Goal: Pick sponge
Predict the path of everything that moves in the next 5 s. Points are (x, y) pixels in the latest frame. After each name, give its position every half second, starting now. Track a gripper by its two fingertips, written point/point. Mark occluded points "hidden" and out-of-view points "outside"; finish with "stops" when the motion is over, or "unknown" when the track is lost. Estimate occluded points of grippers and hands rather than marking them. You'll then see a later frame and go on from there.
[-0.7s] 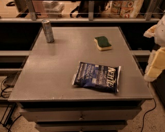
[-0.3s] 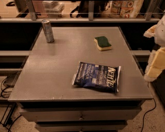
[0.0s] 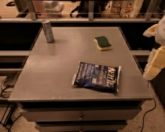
robot gripper with yellow fingers: (146, 78)/(146, 71) (136, 69)/(137, 63) (128, 62)/(130, 57) (121, 57)/(123, 52) (113, 51)/(115, 46) (106, 49)/(109, 44) (101, 49)/(103, 44) (100, 50)/(102, 44) (98, 50)/(101, 43) stops

